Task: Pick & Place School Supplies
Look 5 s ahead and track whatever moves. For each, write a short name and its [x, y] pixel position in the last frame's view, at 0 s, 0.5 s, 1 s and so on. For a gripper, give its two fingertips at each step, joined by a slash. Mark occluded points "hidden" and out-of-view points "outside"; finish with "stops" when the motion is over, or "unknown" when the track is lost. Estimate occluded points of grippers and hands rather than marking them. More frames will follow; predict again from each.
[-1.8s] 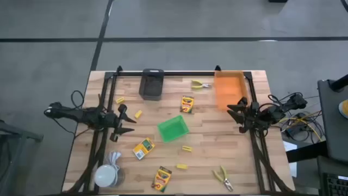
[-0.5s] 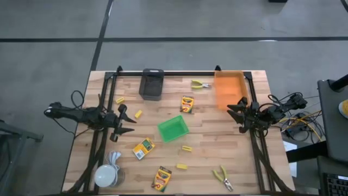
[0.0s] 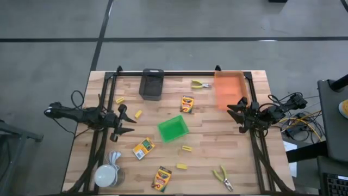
robot's left gripper: [137, 124]/[135, 131] [137, 124]/[135, 131] [137, 124]/[135, 131] [137, 124]/[135, 131] [137, 124]/[135, 131] [137, 124]/[135, 131] [137, 124]/[135, 131] [137, 124]/[135, 131] [137, 124]/[135, 131] [137, 124]/[136, 130] [132, 117]/[131, 123]

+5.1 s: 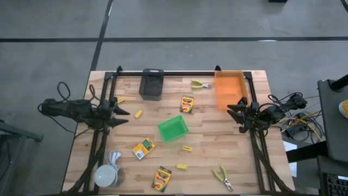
robot's left gripper: [132, 115]/[131, 122] [138, 120]/[138, 128] [143, 126]/[144, 132] [143, 127]/[144, 133] [146, 136]/[147, 141] [145, 134]/[147, 137] [147, 135]/[149, 139] [149, 136]/[151, 141] [147, 140]/[148, 144] stops

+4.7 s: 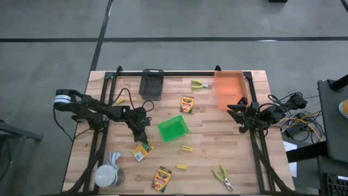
yellow crayon box with barcode: [143, 151] [143, 151] [143, 152] [144, 152] [145, 151] [148, 148] [149, 143] [151, 137] [153, 135] [157, 133] [161, 118]
robot's left gripper: [146, 141]/[147, 144] [146, 142]/[147, 145] [146, 143]/[147, 144] [147, 143]/[147, 143] [149, 140]/[149, 140] [150, 137]/[150, 137] [150, 133]/[150, 133] [149, 130]/[149, 130] [148, 127]/[148, 127] [154, 126]/[154, 126] [157, 111]/[157, 111]

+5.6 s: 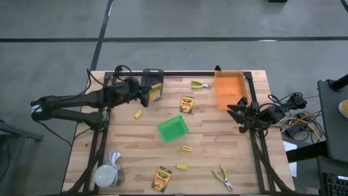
yellow crayon box with barcode: [155, 92] [152, 86] [151, 83] [153, 87] [156, 90] stops
robot's left gripper: [149, 86]/[149, 86] [143, 78]/[143, 78] [147, 76]/[147, 76] [150, 81]/[150, 81] [149, 84]/[149, 84] [148, 86]/[149, 86] [147, 86]/[149, 86] [148, 85]/[150, 85] [150, 80]/[153, 80] [147, 71]/[152, 73] [147, 92]/[150, 94]

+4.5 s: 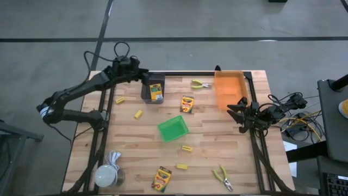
robot's left gripper: [147, 71]/[152, 73] [147, 92]/[150, 94] [148, 113]/[151, 117] [151, 135]/[155, 139] [162, 152]/[163, 159] [162, 161]/[162, 168] [164, 165]/[163, 172] [165, 166]/[163, 172] [166, 166]/[164, 172] [165, 166]/[164, 172] [170, 165]/[168, 171]

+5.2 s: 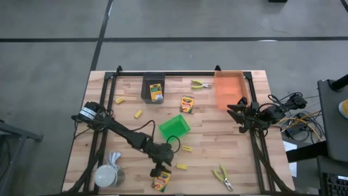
robot's left gripper: [171, 166]/[169, 173] [172, 168]/[170, 175] [171, 169]/[170, 175] [169, 171]/[167, 177] [169, 172]/[167, 177] [168, 173]/[167, 175] [167, 174]/[167, 174] [168, 174]/[168, 174] [168, 174]/[168, 174] [168, 172]/[168, 172] [169, 171]/[169, 171]

